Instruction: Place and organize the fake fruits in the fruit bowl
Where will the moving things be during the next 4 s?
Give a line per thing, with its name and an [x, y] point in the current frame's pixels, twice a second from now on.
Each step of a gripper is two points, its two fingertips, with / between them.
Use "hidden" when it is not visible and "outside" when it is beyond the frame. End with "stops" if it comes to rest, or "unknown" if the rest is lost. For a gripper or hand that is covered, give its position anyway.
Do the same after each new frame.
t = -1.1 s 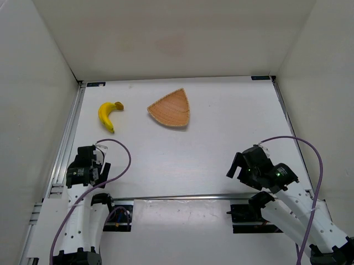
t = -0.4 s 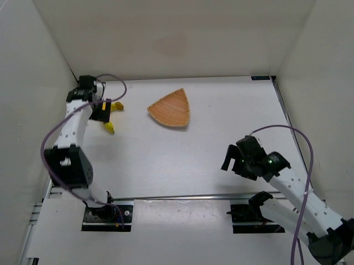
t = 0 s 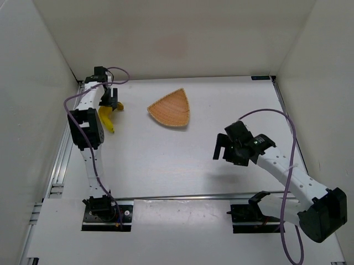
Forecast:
yellow banana bunch: [108, 114] [110, 114] [124, 108] [169, 91] [173, 104] stops
robot's left gripper: [96, 109]/[112, 110] [101, 117]/[110, 117] [110, 105]/[119, 106] [167, 94]/[174, 98] [165, 101]/[175, 107] [153, 74]/[170, 83] [94, 150]/[112, 155] [85, 161]/[104, 163] [84, 162]/[104, 163]
robot's right gripper: [214, 158]/[233, 162] [202, 134]/[221, 136] [204, 139]/[224, 140] [215, 141]/[234, 144] [224, 141]/[243, 145] [225, 139]/[244, 144] [227, 149]/[245, 156] [228, 158]/[246, 166] [228, 160]/[246, 168]

